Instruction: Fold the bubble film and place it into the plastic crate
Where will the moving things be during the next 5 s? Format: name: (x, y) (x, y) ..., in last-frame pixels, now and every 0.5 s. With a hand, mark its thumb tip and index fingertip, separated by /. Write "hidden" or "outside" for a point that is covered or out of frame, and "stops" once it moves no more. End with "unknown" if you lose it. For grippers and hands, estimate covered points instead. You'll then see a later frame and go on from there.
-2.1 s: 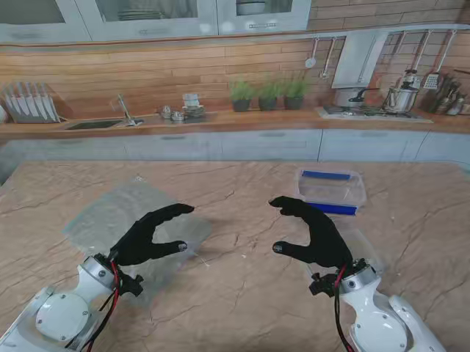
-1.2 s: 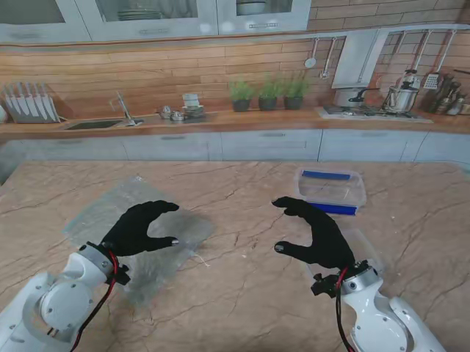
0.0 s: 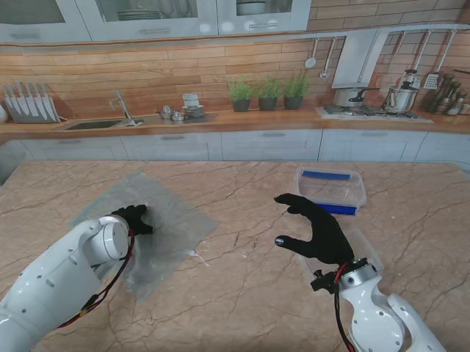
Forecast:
translucent blue bubble film: (144, 231) (164, 222) (189, 240) (215, 260) (223, 267) (226, 268) stops
left black-gloved robot hand: (153, 231)/(145, 208) (176, 226)/(170, 201) (198, 245)/(198, 221) (219, 266)/(226, 242) (227, 268)/(237, 245) (229, 262)/(242, 241) (226, 260)/(242, 241) (228, 247)/(241, 224) (201, 226)/(205, 207) (191, 220)/(191, 205) (194, 220)/(192, 202)
right black-gloved robot hand: (276, 241)/(275, 199) (280, 238)/(279, 197) (282, 238)/(281, 197) (284, 238)/(283, 197) (284, 238)/(283, 197) (283, 238)/(282, 197) (281, 235)/(279, 197) (267, 235)/(264, 198) (258, 220)/(266, 196) (252, 216)/(261, 200) (256, 216)/(265, 194)

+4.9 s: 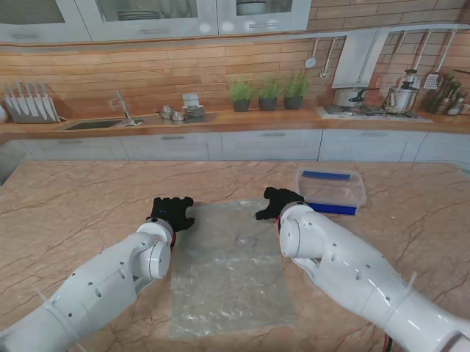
translucent blue bubble film: (228, 266) (228, 266) (228, 266) (225, 266) (219, 266) (222, 268) (226, 274) (223, 270) (223, 267) (227, 257) (231, 240)
left black-gloved robot hand: (194, 220)/(192, 202) (193, 222)/(191, 200) (194, 223)/(192, 199) (195, 222)/(194, 197) (197, 220)/(197, 199) (195, 225)/(201, 200) (196, 225)/(199, 210) (193, 221)/(197, 208) (195, 219)/(198, 207) (197, 211)/(200, 200) (197, 195)/(198, 184)
right black-gloved robot hand: (256, 216)/(265, 196) (256, 215)/(264, 189) (256, 223)/(257, 194) (256, 223)/(255, 196) (257, 221)/(253, 199) (257, 221)/(252, 201) (256, 223)/(250, 205) (256, 216)/(251, 203) (256, 210)/(252, 198) (256, 198)/(252, 188) (257, 181)/(252, 173)

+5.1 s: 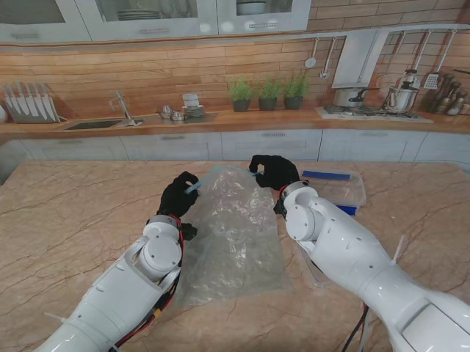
translucent blue bubble film: (231, 237) (231, 227) (232, 243) (226, 266) (218, 275) (213, 280) (211, 281) (211, 282) (212, 281) (225, 274) (226, 275)
left black-gloved robot hand: (197, 192)/(198, 181) (196, 187)/(198, 175) (198, 209)/(204, 197) (189, 235)/(201, 225) (184, 260)/(197, 251) (183, 271)/(197, 263) (182, 269)/(197, 264) (182, 268)/(197, 264) (182, 268)/(196, 264) (182, 267)/(196, 263) (186, 274)/(200, 268)
right black-gloved robot hand: (258, 177)/(252, 170) (260, 169)/(253, 162) (270, 195)/(261, 190) (279, 230)/(266, 226) (275, 252)/(262, 248) (274, 270)/(260, 251) (275, 264)/(261, 238) (272, 258)/(259, 231) (268, 249)/(254, 233) (272, 238)/(256, 218) (273, 235)/(262, 215)

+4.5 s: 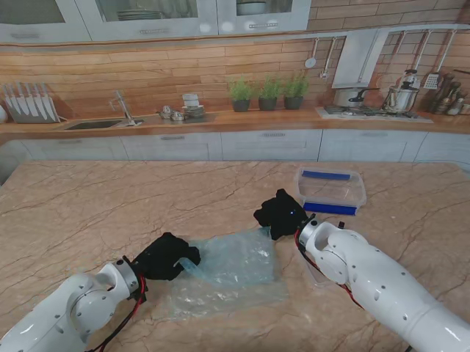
translucent blue bubble film: (225, 274) (226, 275) (228, 276) (229, 277) (231, 278) (231, 279) (231, 280) (230, 277) (229, 271) (231, 262) (235, 246)
left black-gloved robot hand: (183, 267)/(197, 263) (186, 274)/(201, 269) (190, 281)/(204, 275) (193, 283)/(207, 276) (196, 285)/(210, 279) (198, 288)/(211, 282) (199, 290)/(212, 282) (199, 296)/(211, 278) (197, 289)/(209, 263) (205, 266)/(215, 241) (224, 248)/(230, 223)
right black-gloved robot hand: (272, 238)/(256, 218) (273, 235)/(263, 214) (275, 231)/(269, 211) (272, 226)/(267, 206) (260, 238)/(253, 215) (263, 248)/(252, 225) (263, 251)/(251, 233) (258, 247)/(248, 232) (256, 241)/(248, 227) (259, 233)/(252, 220) (262, 219)/(256, 206)

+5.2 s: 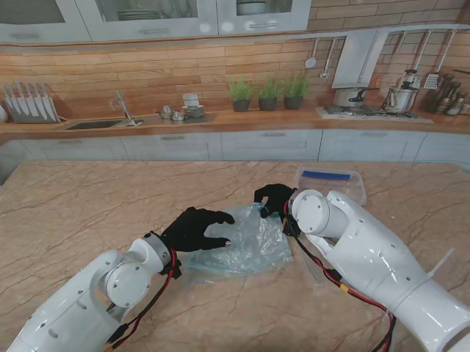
translucent blue bubble film: (237, 243) (237, 240) (236, 238) (231, 239) (225, 240) (222, 238) (222, 237) (220, 241) (218, 241) (218, 240) (219, 235)
left black-gloved robot hand: (231, 243)/(234, 221) (234, 235)/(235, 222) (239, 225)/(236, 223) (241, 217)/(234, 225) (237, 209)/(231, 227) (230, 202)/(231, 216) (228, 202)/(229, 216) (228, 201)/(227, 226) (228, 214)/(219, 224) (223, 222)/(214, 221) (216, 222)/(208, 218)
right black-gloved robot hand: (262, 215)/(256, 202) (258, 213)/(252, 200) (251, 210)/(246, 196) (236, 200)/(236, 195) (222, 192)/(230, 199) (225, 188)/(233, 198) (229, 179)/(231, 193) (224, 180)/(221, 191) (223, 180)/(220, 189) (233, 179)/(231, 188) (241, 191)/(243, 200)

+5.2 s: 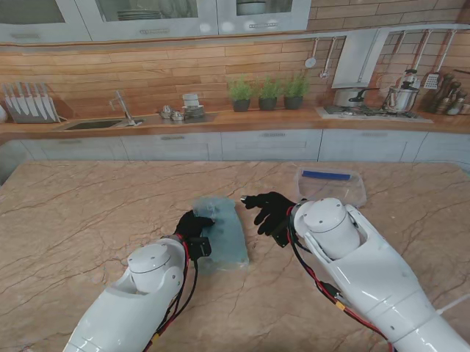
translucent blue bubble film: (220, 233) (218, 230) (219, 225) (221, 223) (224, 222) (228, 215) (236, 210) (234, 223) (235, 227) (236, 224) (236, 224)
left black-gloved robot hand: (214, 221)/(206, 217) (211, 218)/(203, 213) (212, 214)/(203, 210) (215, 217)/(203, 209) (218, 217)/(203, 207) (222, 208)/(201, 194) (218, 209)/(208, 185) (220, 220)/(212, 182) (222, 223)/(216, 188) (224, 221)/(220, 201) (225, 213)/(219, 193)
right black-gloved robot hand: (242, 199)/(246, 207) (234, 205)/(241, 210) (223, 205)/(233, 211) (222, 209)/(231, 211) (229, 214)/(234, 209) (238, 207)/(243, 193) (246, 203)/(250, 183) (239, 214)/(234, 197) (237, 216)/(227, 202) (238, 211)/(228, 199) (237, 210)/(231, 194)

